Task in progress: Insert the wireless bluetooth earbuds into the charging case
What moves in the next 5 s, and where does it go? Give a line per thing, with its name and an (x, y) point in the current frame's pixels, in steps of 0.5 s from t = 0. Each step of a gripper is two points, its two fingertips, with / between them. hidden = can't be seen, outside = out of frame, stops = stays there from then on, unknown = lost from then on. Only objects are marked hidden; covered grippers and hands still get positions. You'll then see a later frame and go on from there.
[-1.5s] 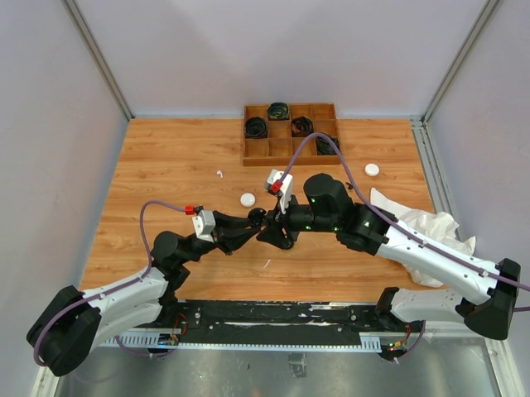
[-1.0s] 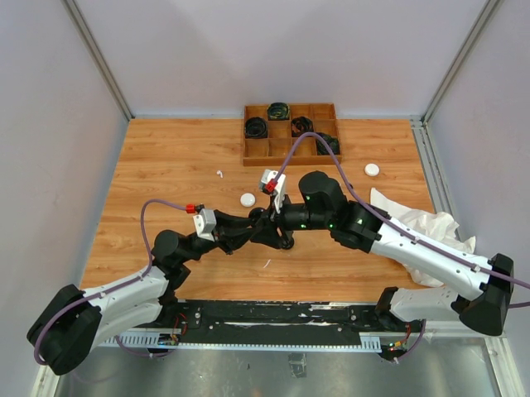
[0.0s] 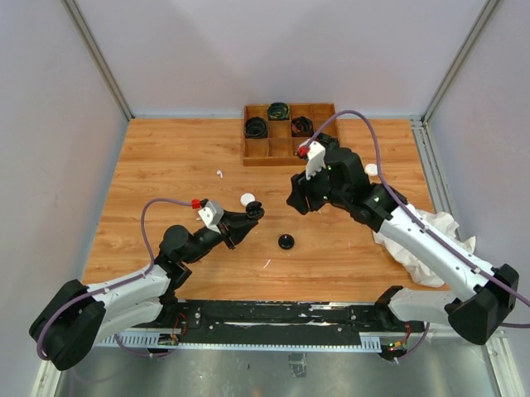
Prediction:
black earbud: hidden hidden hidden hidden hidden (334, 199) (315, 225) (310, 239) (313, 239) stops
robot's left gripper: (254, 215)/(257, 220) (252, 219)/(256, 224) (252, 219)/(255, 223) (252, 219)/(256, 224) (253, 220)/(256, 225) (254, 221)/(257, 226) stops
robot's right gripper: (288, 201)/(299, 192) (335, 190)/(346, 189) (346, 185)/(356, 185) (350, 188)/(358, 188) (350, 186)/(355, 185) (344, 198)/(347, 197) (316, 231)/(319, 228) (313, 243)/(318, 237) (322, 239)/(329, 232) (312, 231)/(321, 224) (309, 239)/(317, 233)

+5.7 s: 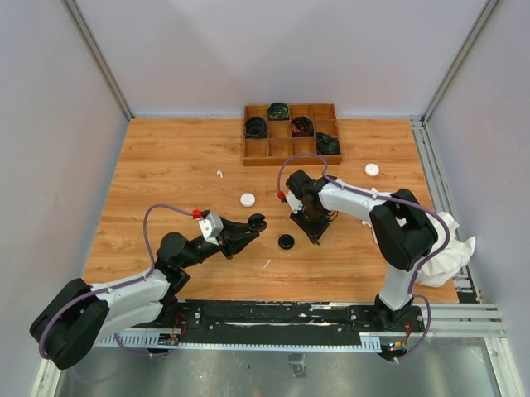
black round charging case: (258, 222) (259, 221) (262, 221) (264, 219) (264, 219) (263, 219) (263, 218) (262, 217) (261, 215) (262, 221) (266, 230)
robot's left gripper: (256, 226)/(259, 232) (257, 224)/(259, 230) (261, 224)/(263, 230) (265, 223)/(267, 229) (265, 222)/(267, 229) (265, 223)/(267, 229) (264, 222)/(267, 228) (264, 222)/(266, 227) (263, 220)/(265, 226) (262, 227)/(264, 233) (265, 235)/(267, 241)
robot's right gripper: (313, 242)/(316, 238) (310, 227)/(313, 225) (294, 215)/(297, 212) (276, 216)/(280, 212) (267, 216)/(270, 212) (264, 216)/(267, 212) (265, 218)/(268, 214) (263, 218)/(266, 215) (258, 223)/(268, 212) (264, 225)/(275, 202) (264, 241)/(267, 217)

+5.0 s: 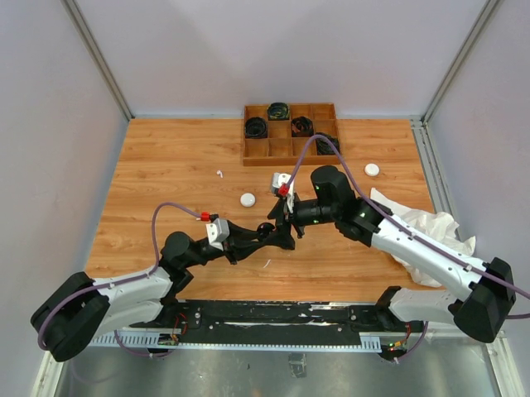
black round charging case: (266, 231) (267, 233) (267, 232) (268, 237) (269, 243) (270, 245) (270, 245) (270, 245) (270, 245) (270, 245) hidden
robot's left gripper: (265, 235)/(267, 241) (265, 235)/(267, 241) (265, 236)/(267, 240) (266, 249)/(270, 250) (266, 250)/(276, 252) (245, 225)/(262, 226) (236, 196)/(255, 198) (239, 198)/(254, 200) (250, 204)/(262, 210) (264, 203)/(274, 215) (277, 211)/(283, 227)
robot's right gripper: (264, 241)/(267, 218) (267, 249)/(267, 227) (277, 231)/(286, 210) (300, 223)/(318, 208) (308, 219)/(328, 206) (314, 217)/(336, 205) (318, 215)/(342, 204) (318, 213)/(343, 203) (311, 215)/(334, 203) (304, 216)/(322, 205) (290, 219)/(301, 207)

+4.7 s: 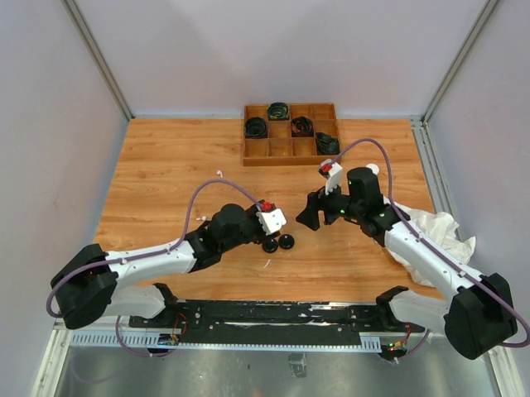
robot's left gripper: (272, 209)/(279, 224) (283, 216)/(287, 233) (283, 217)/(286, 233) (284, 219)/(287, 235) (282, 220)/(285, 236) (265, 214)/(277, 237) (261, 209)/(273, 232) (271, 215)/(278, 234) (275, 214)/(282, 232) (275, 206)/(283, 223) (273, 200)/(282, 217)
robot's right gripper: (297, 218)/(312, 207) (285, 222)/(293, 211) (282, 231)/(286, 220) (281, 236)/(283, 228) (280, 234)/(281, 229) (278, 226)/(279, 221) (281, 229)/(282, 223) (282, 233)/(283, 225) (283, 233)/(283, 226) stops

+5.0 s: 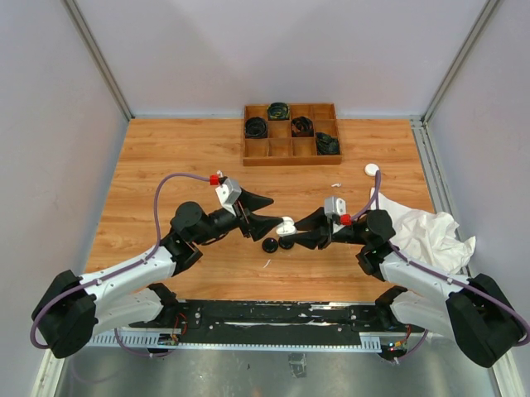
white round charging case: (287, 226) (287, 223) (287, 221) (287, 222) (287, 223) (287, 223) (287, 223) (287, 223) (287, 223) (287, 220) (287, 213)
white earbud: hidden hidden hidden hidden hidden hidden (205, 220) (205, 220) (205, 220) (214, 216) (232, 209)
robot's left gripper: (273, 200)/(282, 217) (240, 190)/(259, 196) (206, 204)/(224, 201) (196, 211)/(214, 205) (198, 218)/(216, 212) (201, 222)/(215, 217) (198, 215)/(208, 212) (198, 217)/(206, 215) (199, 218)/(207, 216) (205, 218)/(210, 217) (224, 203)/(228, 202)

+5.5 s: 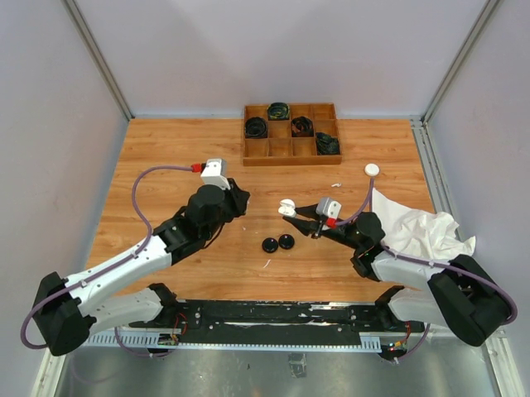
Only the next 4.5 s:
white round charging case: (287, 208) (287, 203) (289, 199) (289, 199) (289, 200) (288, 200) (292, 202) (299, 206) stops
white earbud: (248, 202) (264, 200) hidden hidden hidden hidden hidden hidden hidden hidden
robot's left gripper: (243, 192)/(247, 192) (260, 188)/(265, 188) (277, 193)/(281, 193) (281, 191)/(285, 192) (281, 193)/(285, 194) (281, 196)/(288, 198) (271, 196)/(289, 201) (240, 183)/(261, 184) (214, 173)/(233, 169) (212, 167)/(223, 164)
robot's right gripper: (283, 216)/(286, 209) (281, 210)/(284, 204) (284, 206)/(287, 199) (282, 207)/(286, 201) (283, 207)/(286, 200) (283, 207)/(286, 200) (286, 209)/(290, 203) (296, 214)/(300, 208) stops

